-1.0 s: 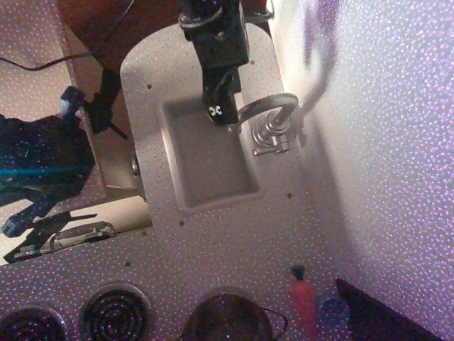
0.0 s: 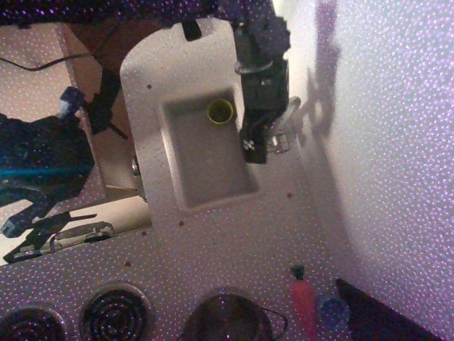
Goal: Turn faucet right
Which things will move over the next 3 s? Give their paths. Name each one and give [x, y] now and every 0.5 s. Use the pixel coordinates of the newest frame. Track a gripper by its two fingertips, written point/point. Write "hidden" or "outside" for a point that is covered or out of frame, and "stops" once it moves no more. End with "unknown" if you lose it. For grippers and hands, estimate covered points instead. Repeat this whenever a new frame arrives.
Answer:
black robot gripper: [258, 163]/[250, 158] [257, 163]/[249, 159] [262, 158]/[253, 156] [288, 144]/[277, 141] [293, 145]/[282, 142] [298, 152]/[286, 147] [300, 156]/[289, 151]

